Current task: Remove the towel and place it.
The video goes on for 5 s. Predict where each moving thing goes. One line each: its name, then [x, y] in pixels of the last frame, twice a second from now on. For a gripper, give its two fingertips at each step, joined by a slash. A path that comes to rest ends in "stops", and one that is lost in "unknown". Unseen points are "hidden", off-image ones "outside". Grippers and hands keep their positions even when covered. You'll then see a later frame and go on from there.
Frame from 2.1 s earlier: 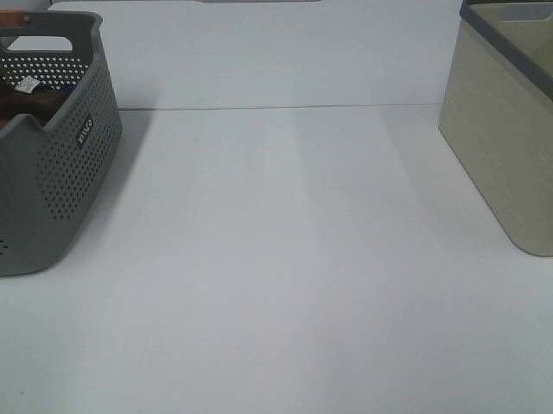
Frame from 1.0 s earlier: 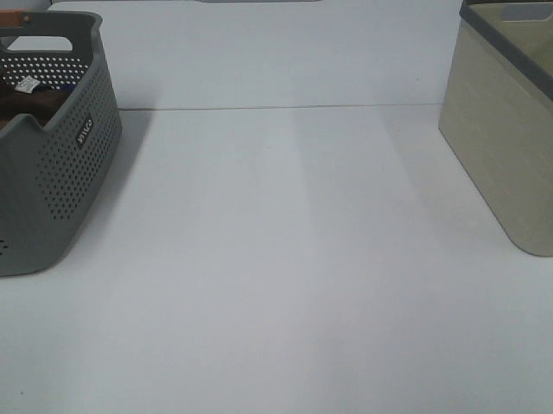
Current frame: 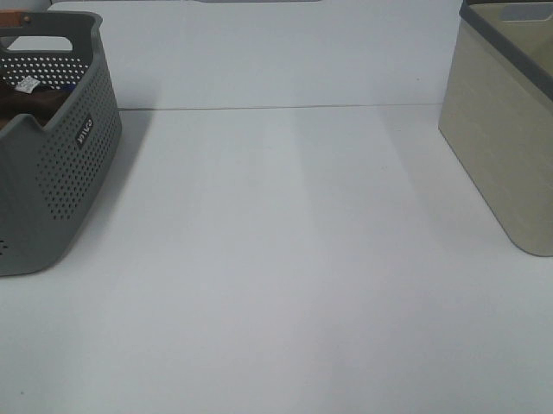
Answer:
left gripper: outside outside outside outside outside outside outside [0, 50]/[6, 52] [0, 55]/[12, 56] [0, 63]/[20, 63] [0, 78]/[35, 76]

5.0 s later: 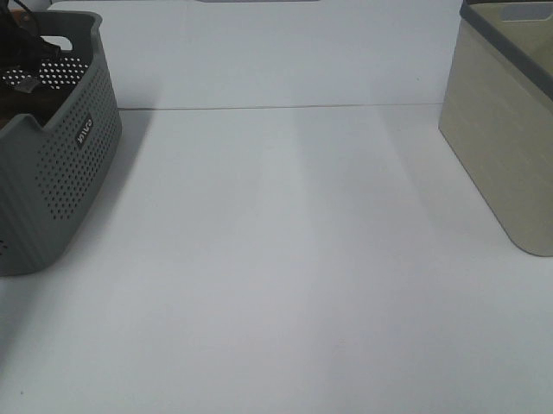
brown towel: [28, 103] [28, 103] [30, 86] [32, 68] [48, 55] [98, 70] [132, 76] [163, 79] [185, 82] [180, 82] [180, 80]
left gripper: [0, 78]/[35, 76] [13, 98]/[28, 95] outside outside outside outside outside outside outside outside outside
right gripper: outside outside outside outside outside outside outside [429, 180]/[442, 177] [359, 126]/[382, 116] [307, 143]/[342, 119] [283, 136]/[311, 118]

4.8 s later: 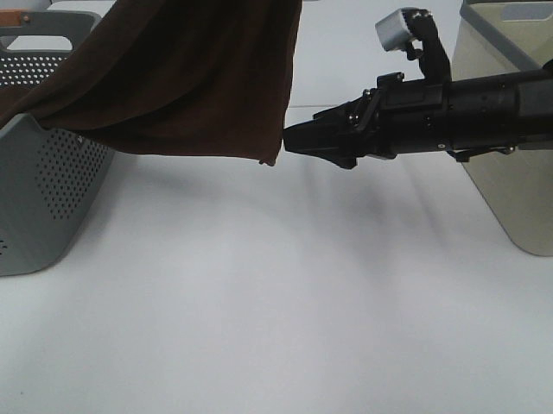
brown towel: [177, 80] [184, 79] [186, 80] [188, 79] [190, 78] [193, 78] [197, 79] [230, 94] [264, 85] [278, 90] [290, 145]
right gripper: [284, 140]/[314, 118] [280, 131]/[306, 117] [281, 142]/[306, 129] [282, 139]/[305, 129] [283, 135]/[304, 128] [285, 135]/[303, 129] [289, 135]/[302, 130] [331, 141]/[335, 136] [440, 98]/[444, 97] [515, 45]/[520, 48] outside

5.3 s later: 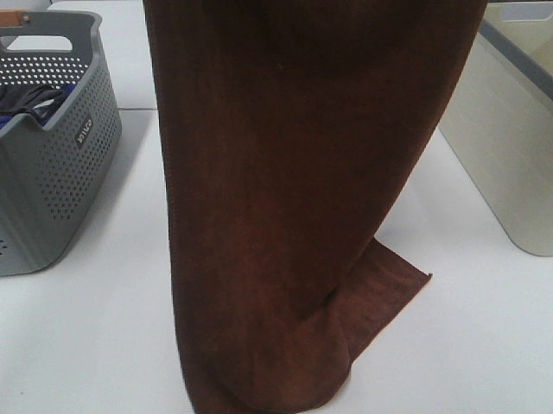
brown towel: [298, 181] [306, 164] [316, 88] [313, 76] [303, 83] [303, 123] [306, 189] [304, 272] [308, 298] stops
left gripper: outside outside outside outside outside [160, 41]/[167, 40] [143, 169]/[151, 168] [143, 357]/[152, 355] outside outside [135, 302]/[205, 303]
right gripper: outside outside outside outside outside [434, 79]/[441, 83] [463, 214]/[472, 220] [513, 387]/[523, 391] [529, 412]/[539, 412] [500, 409]/[551, 408] [475, 287]/[535, 286]

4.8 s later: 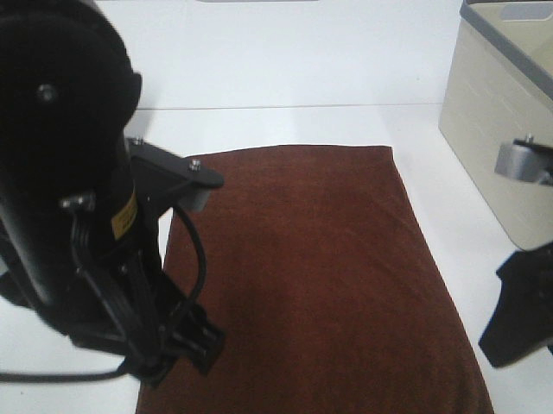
left gripper: [143, 381]/[206, 374] [124, 193]/[203, 203] [131, 145]/[196, 138] [161, 146]/[218, 145] [168, 146]/[224, 148] [170, 146]/[224, 149] [166, 142]/[221, 146] [177, 163]/[221, 165] [181, 171]/[219, 166] [197, 168]/[206, 167] [189, 151]/[195, 152]
right gripper: [487, 361]/[551, 358] [454, 185]/[506, 185] [391, 117]/[427, 118] [377, 136]/[408, 133] [375, 149]/[403, 147] [375, 160]/[401, 159] [382, 160]/[391, 159] [384, 162]/[389, 161] [384, 162]/[389, 161] [384, 162]/[389, 161] [380, 148]/[385, 147]

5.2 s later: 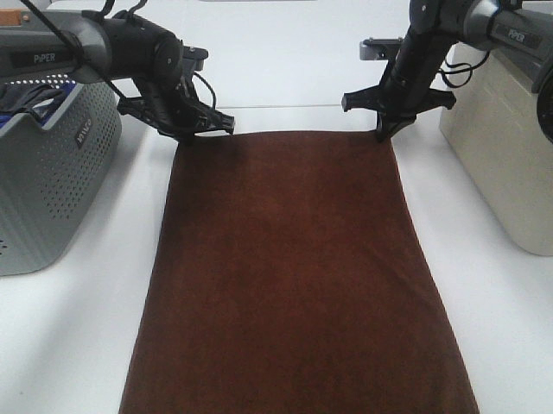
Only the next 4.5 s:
brown towel: [295, 289] [283, 270] [284, 263] [286, 257] [287, 258] [287, 264] stops
left gripper: [185, 144]/[191, 145] [208, 97]/[214, 98] [208, 94]/[215, 94] [206, 93]/[213, 93] [203, 95]/[215, 90] [200, 81]/[218, 71] [200, 14]/[221, 5] outside outside outside
right gripper: [378, 141]/[384, 141] [376, 106]/[381, 105] [371, 98]/[377, 98] [366, 92]/[372, 94] [358, 90]/[369, 90] [352, 78]/[370, 74] [359, 24]/[380, 19] outside outside [530, 52]/[551, 56]

